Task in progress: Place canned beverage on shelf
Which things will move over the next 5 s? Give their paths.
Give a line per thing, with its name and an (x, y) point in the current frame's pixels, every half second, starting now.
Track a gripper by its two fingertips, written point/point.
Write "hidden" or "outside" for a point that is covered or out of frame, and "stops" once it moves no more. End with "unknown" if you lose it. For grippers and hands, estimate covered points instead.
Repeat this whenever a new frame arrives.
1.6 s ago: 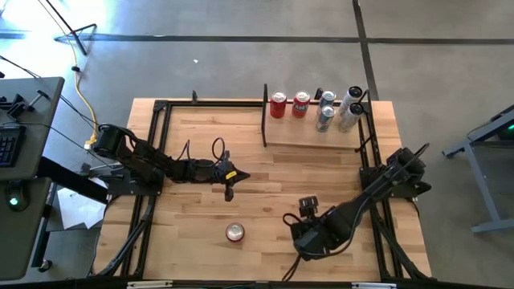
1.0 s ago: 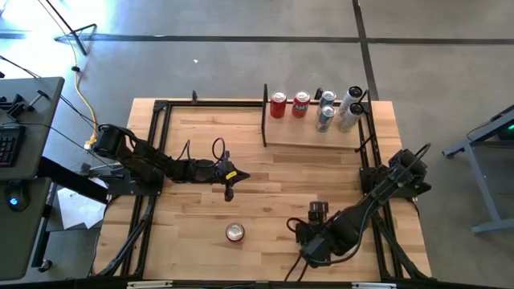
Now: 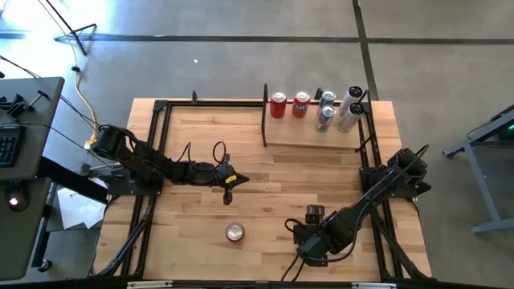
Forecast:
red can with white lettering: hidden hidden hidden (302, 134) (305, 122) (303, 122) stops
robot's left gripper: (249, 180)/(249, 180) (249, 179)/(249, 180) (249, 178)/(249, 178) (249, 178)/(249, 178) (250, 178)/(250, 178) (250, 178)/(250, 178) (250, 178)/(250, 178) (250, 177)/(250, 177) (250, 174)/(250, 174) (248, 172)/(248, 172) (236, 180)/(236, 180)
robot's right gripper: (308, 247)/(307, 229) (301, 238)/(302, 222) (292, 205)/(296, 191) (294, 139)/(302, 128) (301, 118)/(311, 112) (300, 118)/(310, 112) (297, 114)/(309, 106) (309, 119)/(312, 115) (308, 134)/(309, 132) (303, 127)/(303, 126) (282, 163)/(282, 162)

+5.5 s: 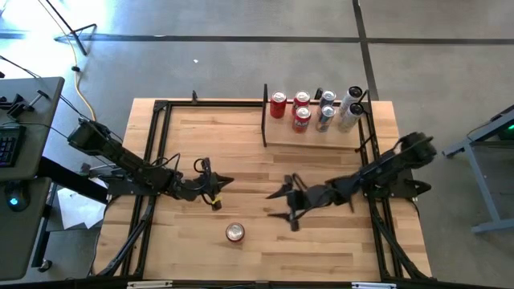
red soda can: (235, 233) (235, 233) (235, 233) (235, 233) (235, 232) (234, 231) (242, 230) (264, 193) (288, 156) (284, 132) (279, 126)
robot's right gripper: (269, 213)/(267, 198) (243, 235)/(240, 216) (238, 241)/(235, 222) (235, 241)/(231, 223) (235, 240)/(231, 221) (235, 238)/(231, 222) (241, 237)/(236, 223) (261, 200)/(259, 185) (290, 157)/(292, 143) (284, 131)/(285, 119) (278, 125)/(280, 114)

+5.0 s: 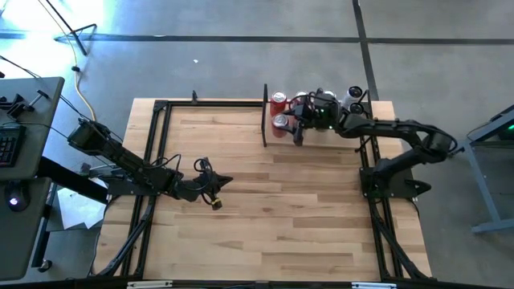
robot's left gripper: (233, 179)/(233, 179) (233, 179)/(233, 179) (233, 179)/(233, 179) (233, 179)/(233, 179) (234, 177)/(234, 177) (234, 177)/(234, 177) (240, 178)/(240, 178) (244, 167)/(244, 167) (229, 163)/(229, 163) (223, 161)/(223, 161) (215, 159)/(215, 159)
robot's right gripper: (278, 125)/(280, 114) (278, 125)/(280, 112) (278, 119)/(281, 106) (280, 135)/(280, 131) (285, 126)/(285, 126) (286, 122)/(286, 122) (289, 148)/(289, 148) (306, 160)/(306, 160) (316, 159)/(316, 159) (321, 156)/(321, 156) (323, 154)/(323, 154)

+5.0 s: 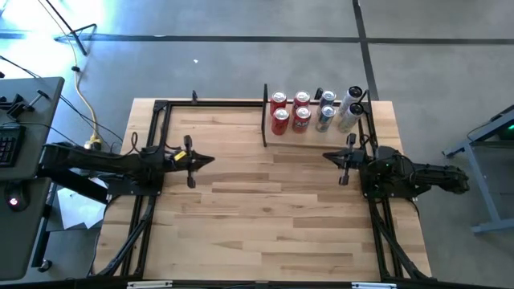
robot's left gripper: (215, 159)/(215, 159) (205, 156)/(205, 156) stops
robot's right gripper: (323, 154)/(323, 154) (325, 149)/(325, 149) (326, 145)/(326, 145) stops

